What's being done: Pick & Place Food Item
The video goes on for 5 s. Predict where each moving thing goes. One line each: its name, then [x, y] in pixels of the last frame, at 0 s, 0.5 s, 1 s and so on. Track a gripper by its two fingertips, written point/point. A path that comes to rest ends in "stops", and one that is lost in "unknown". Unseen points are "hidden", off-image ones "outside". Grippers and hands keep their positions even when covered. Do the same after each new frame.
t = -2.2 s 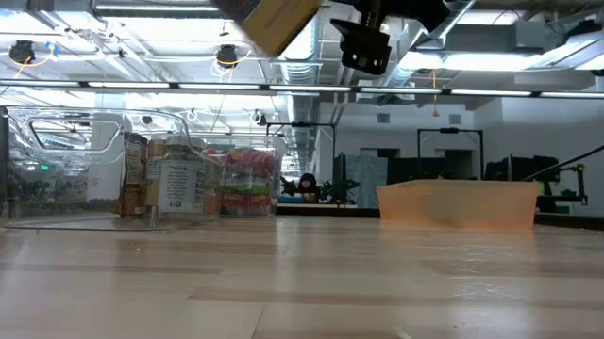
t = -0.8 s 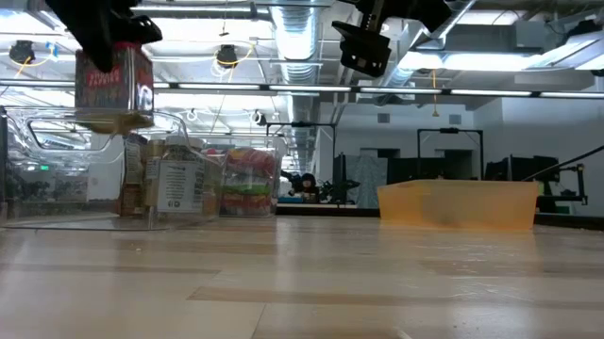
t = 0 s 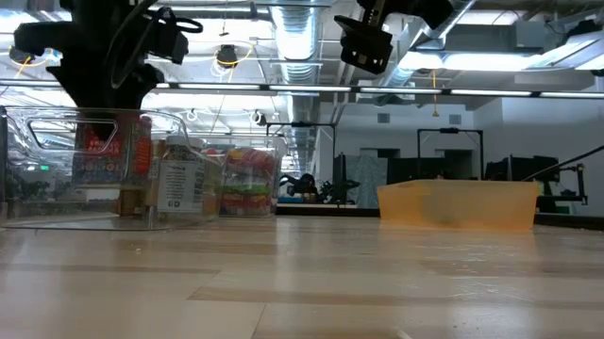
smoked paprika tin: [112, 151] [115, 172] [130, 173] [132, 183] [123, 186] [135, 187] stops
robot's left gripper: [130, 138]/[109, 138] [128, 158]/[110, 161] [144, 161]/[128, 163] [148, 161]/[131, 163] [134, 161]/[115, 162] [151, 129]/[135, 126] [174, 75]/[164, 61] [185, 10]/[183, 4] [176, 25]/[176, 25] [157, 56]/[157, 56] [149, 85]/[149, 85]
robot's right gripper: outside/[338, 20] outside/[339, 18] outside/[339, 18] outside/[338, 19] outside/[339, 20] outside/[338, 21] outside/[339, 28] outside/[327, 22] outside outside [408, 0]/[408, 0]

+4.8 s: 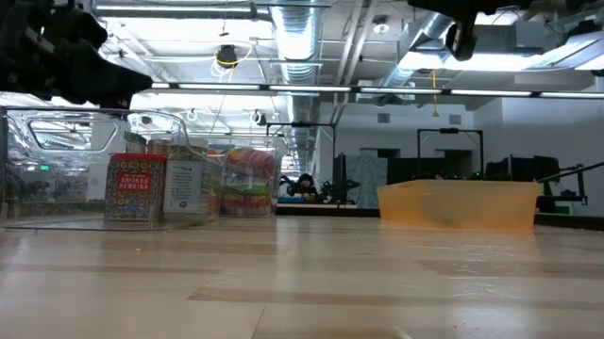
robot's right gripper: [408, 0]/[408, 1] [410, 0]/[410, 0] [403, 30]/[403, 30] [442, 50]/[442, 50] [484, 73]/[484, 73] [478, 101]/[478, 101] stops

